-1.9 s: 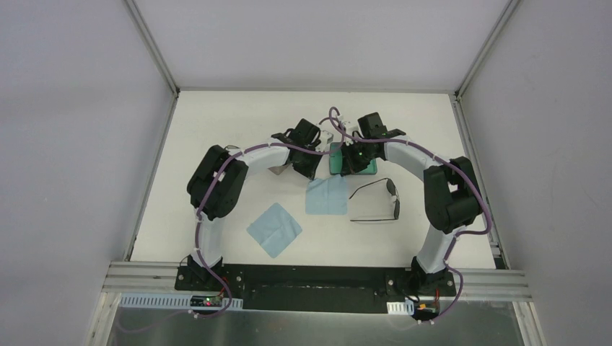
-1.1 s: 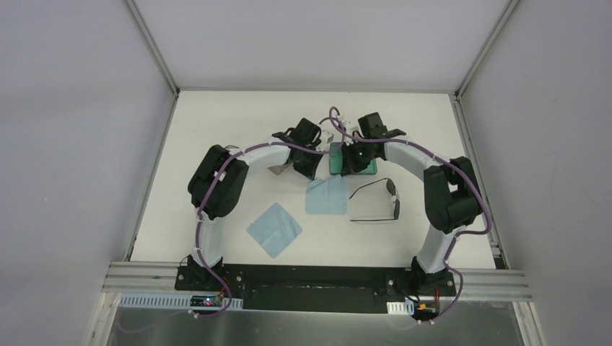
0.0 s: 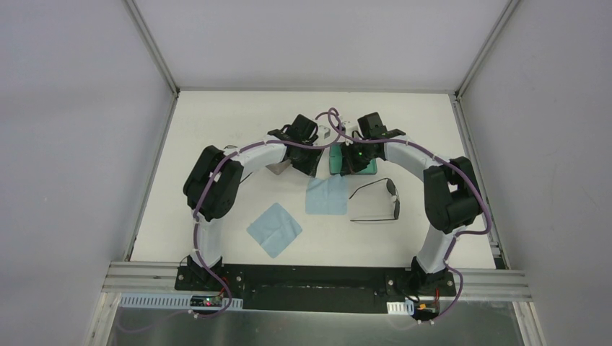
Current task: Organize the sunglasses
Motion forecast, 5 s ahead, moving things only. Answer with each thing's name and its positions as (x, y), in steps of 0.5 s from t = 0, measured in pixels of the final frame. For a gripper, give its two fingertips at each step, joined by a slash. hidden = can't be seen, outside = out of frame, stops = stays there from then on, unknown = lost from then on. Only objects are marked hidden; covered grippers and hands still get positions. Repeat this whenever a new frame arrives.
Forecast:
robot's left gripper: (311, 174)/(315, 176) (311, 175)/(316, 178) (312, 177)/(314, 179) (314, 179)/(316, 180) (315, 179)/(315, 179) (312, 178)/(312, 178) (312, 176)/(312, 176) (318, 177)/(318, 177) (317, 183)/(317, 183) (313, 186)/(313, 186) (311, 190)/(311, 190)
robot's right gripper: (341, 174)/(341, 174) (341, 174)/(341, 174) (341, 174)/(341, 174) (341, 174)/(341, 174) (341, 174)/(341, 174) (341, 175)/(341, 175) (338, 173)/(338, 173) (336, 174)/(336, 174) (335, 181)/(335, 181) (336, 185)/(336, 185) (337, 194)/(337, 194)

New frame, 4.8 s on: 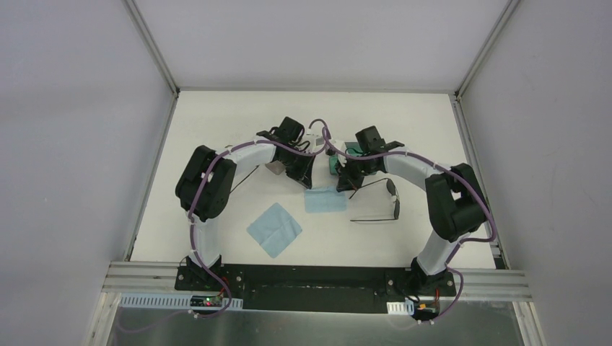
robot's left gripper: (312, 188)/(312, 188) (309, 194)/(309, 194) (311, 194)/(311, 194) (313, 194)/(313, 194) (313, 195)/(313, 195) (313, 195)/(313, 195) (312, 197)/(312, 197) (311, 197)/(314, 198) (298, 175)/(304, 178) (296, 182)/(303, 185) (294, 198)/(299, 201)
robot's right gripper: (337, 190)/(337, 190) (337, 197)/(337, 197) (340, 197)/(340, 197) (342, 195)/(342, 195) (342, 196)/(342, 196) (341, 200)/(341, 200) (341, 202)/(341, 202) (341, 208)/(341, 206) (346, 182)/(348, 177) (341, 193)/(343, 185) (341, 193)/(342, 187)

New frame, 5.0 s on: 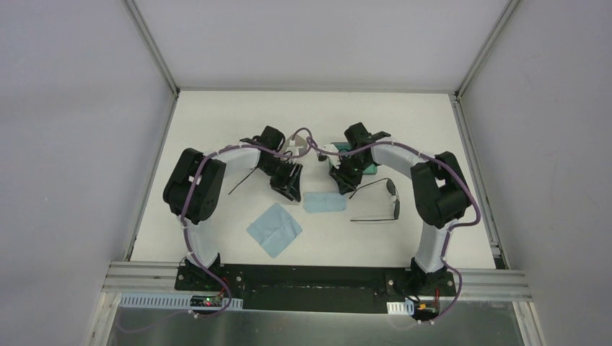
light blue cleaning cloth: (325, 202) (325, 202) (325, 202) (325, 202) (325, 202) (326, 201) (327, 199) (328, 199) (329, 198) (332, 190) (341, 182)
robot's left gripper: (295, 199)/(300, 201) (297, 201)/(302, 203) (296, 179)/(302, 183) (296, 182)/(302, 186) (295, 185)/(300, 188) (295, 185)/(300, 188) (304, 187)/(308, 189) (309, 190)/(310, 191) (312, 190)/(312, 190) (318, 179)/(318, 179) (327, 168)/(327, 168)
robot's right gripper: (341, 193)/(343, 188) (344, 192)/(344, 191) (342, 195)/(343, 190) (346, 189)/(347, 184) (341, 194)/(341, 192) (343, 195)/(343, 195) (343, 190)/(343, 190) (344, 190)/(344, 190) (345, 189)/(345, 189) (350, 183)/(350, 183) (358, 170)/(358, 170)

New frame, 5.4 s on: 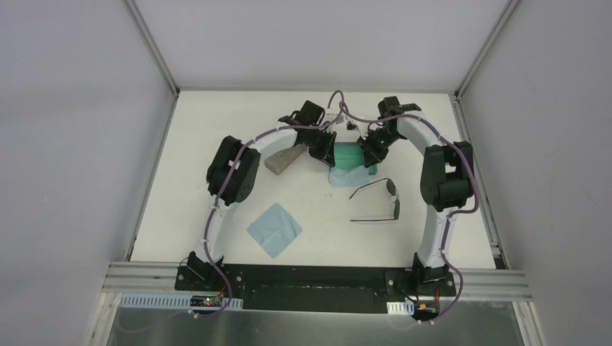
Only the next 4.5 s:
robot's left gripper: (334, 166)/(334, 166) (336, 159)/(336, 159) (337, 159)/(337, 159) (337, 169)/(337, 169) (336, 165)/(336, 165) (335, 161)/(335, 161) (335, 156)/(335, 156) (335, 154)/(335, 154) (334, 154)/(334, 154) (339, 158)/(339, 158)

